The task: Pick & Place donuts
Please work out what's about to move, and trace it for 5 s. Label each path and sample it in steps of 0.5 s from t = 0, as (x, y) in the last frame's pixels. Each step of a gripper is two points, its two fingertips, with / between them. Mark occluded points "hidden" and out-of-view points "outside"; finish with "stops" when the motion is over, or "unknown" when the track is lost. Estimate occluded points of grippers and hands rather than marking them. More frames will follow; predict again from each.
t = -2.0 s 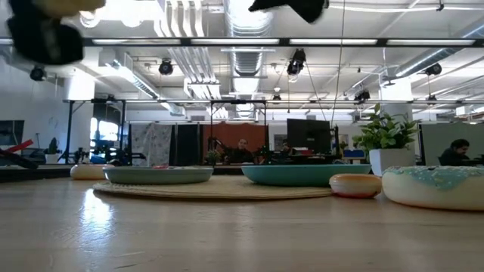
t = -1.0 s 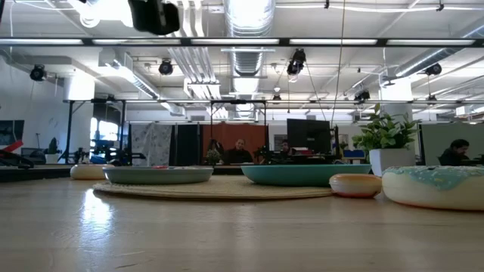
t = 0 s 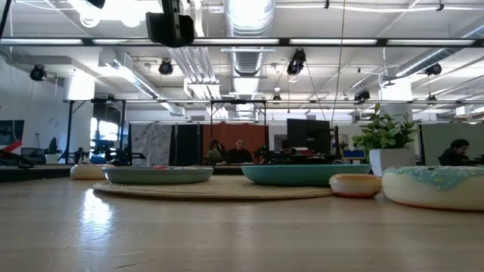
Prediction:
small yellow donut: hidden (240, 0) (188, 84) (152, 149) (152, 165) (159, 172) stops
robot's left gripper: outside (211, 15)/(213, 2) outside outside outside outside (119, 39)/(122, 33) (134, 111)/(139, 108) (92, 144)/(97, 145) (91, 151)/(96, 155) (92, 163)/(97, 168)
robot's right gripper: outside outside (195, 84)/(195, 85) (155, 152)/(156, 152) (164, 167)/(169, 169) (159, 131)/(172, 138) (209, 99)/(216, 102) (238, 68)/(245, 71) (259, 78)/(267, 81) (263, 86)/(271, 88) (259, 85)/(268, 87)

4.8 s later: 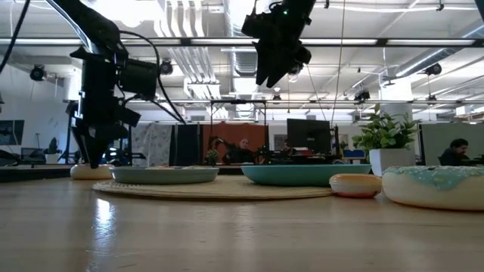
pink frosted donut: (92, 172) (101, 158) (110, 144) (162, 78) (221, 51) (229, 52) (235, 49) (247, 68) (294, 127) (283, 152) (286, 162)
robot's left gripper: (88, 157)/(94, 162) (92, 170)/(95, 175) (109, 143)/(109, 143) (156, 80)/(156, 80) (210, 56)/(210, 56) (222, 57)/(222, 57) (227, 51)/(226, 53) (211, 58)/(209, 67) (153, 80)/(153, 82) stops
robot's right gripper: (260, 85)/(268, 87) (259, 85)/(268, 87) (267, 81)/(273, 86) (256, 54)/(263, 67) (240, 48)/(249, 69) (240, 30)/(247, 57) (239, 37)/(245, 59) (246, 57)/(247, 61) (292, 123)/(293, 125) (282, 149)/(284, 151) (289, 153)/(295, 159)

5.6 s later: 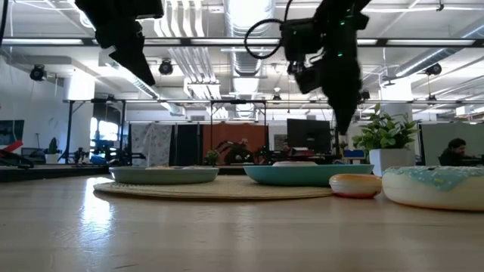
white donut with dark drizzle: hidden hidden (418, 180) (422, 175) (426, 170) (362, 152) (330, 154) (330, 167) stops
blue frosted donut: (442, 187) (442, 187) (442, 187) (442, 187) (442, 187) (442, 187) (442, 187) (442, 187) (442, 187) (444, 185) (376, 152)
robot's left gripper: (151, 79)/(151, 81) (143, 94)/(144, 96) (146, 93)/(147, 95) (145, 94)/(146, 96) (145, 94)/(146, 95) (146, 94)/(147, 95) (149, 93)/(150, 93) (147, 93)/(148, 93) (142, 101)/(142, 102) stops
robot's right gripper: (342, 132)/(343, 135) (406, 147)/(406, 155) (418, 164)/(421, 177) (409, 160)/(410, 175) (421, 181)/(422, 186) (342, 123)/(343, 124) (329, 161)/(334, 164) (333, 118)/(340, 126) (426, 148)/(424, 163) (444, 189)/(441, 202) (428, 151)/(428, 152)

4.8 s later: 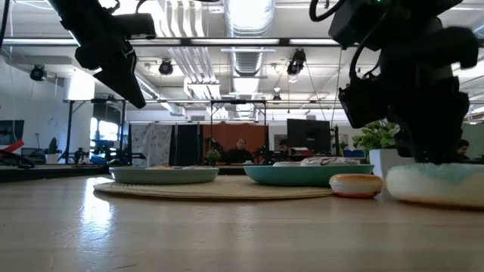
pink frosted donut: (295, 169) (295, 169) (304, 169) stops
white donut with dark drizzle: (330, 167) (330, 167) (334, 167) (335, 167) (341, 169) stops
blue frosted donut: (445, 184) (274, 103) (254, 156) (268, 153) (286, 160) stops
small orange donut with red icing: (355, 185) (355, 185) (355, 185) (355, 185) (355, 185) (355, 185) (355, 185) (355, 185) (355, 185) (364, 145) (332, 76)
teal plate: (309, 175) (309, 175) (316, 175) stops
robot's left gripper: (142, 101)/(142, 102) (144, 99)/(144, 100) (143, 99)/(144, 101) (143, 99)/(144, 101) (144, 99)/(144, 101) (143, 99)/(144, 101) (144, 99)/(144, 101) (144, 99)/(144, 101) (144, 99)/(144, 101) (145, 99)/(146, 100) (186, 71)/(188, 71)
robot's right gripper: (439, 184)/(439, 190) (280, 107)/(281, 108) (260, 154)/(260, 154) (272, 150)/(272, 150) (290, 159)/(296, 161) (304, 111)/(308, 117) (378, 141)/(361, 144) (370, 173)/(357, 171) (359, 188)/(352, 185) (352, 183)/(352, 183) (306, 51)/(306, 51)

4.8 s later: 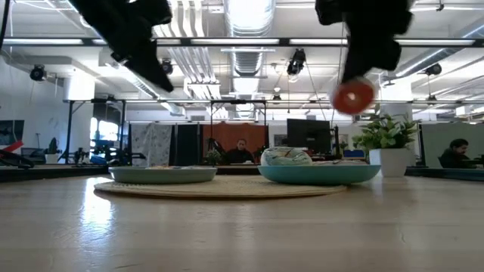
small orange donut with red icing: (353, 96) (299, 46) (252, 5) (236, 3) (237, 3) (236, 4) (236, 5) (235, 7) (225, 24) (182, 69) (141, 149)
robot's left gripper: (168, 87)/(169, 87) (209, 28)/(211, 32) (218, 6)/(222, 11) (216, 7)/(221, 14) (220, 5)/(225, 11) (222, 7)/(227, 13) (221, 9)/(226, 14) (223, 15)/(224, 16) (216, 26)/(216, 26) (178, 67)/(178, 67) (137, 142)/(137, 142)
robot's right gripper: (347, 90)/(347, 90) (284, 19)/(284, 19) (255, 6)/(255, 6) (242, 7)/(242, 7) (243, 5)/(243, 5) (243, 6)/(243, 6) (240, 9)/(240, 10) (239, 8)/(239, 9) outside/(241, 3) outside/(282, 17) (282, 9)/(290, 28)

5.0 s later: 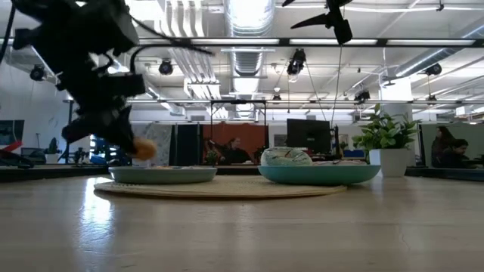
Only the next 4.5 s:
small orange donut with red icing: (141, 149) (141, 159) (142, 170) stops
robot's left gripper: (137, 142)/(137, 142) (135, 155)/(135, 155) (136, 158)/(134, 162) (115, 119)/(112, 115) (141, 11)/outside (132, 54)/(128, 38) (139, 28)/(132, 12) (145, 22)/(140, 7) (124, 42)/(114, 32) (112, 62)/(102, 55)
robot's right gripper: (282, 9)/(290, 28) (280, 12)/(287, 31) (279, 12)/(287, 31) outside outside (385, 9)/(370, 34) (390, 89)/(381, 108) stops

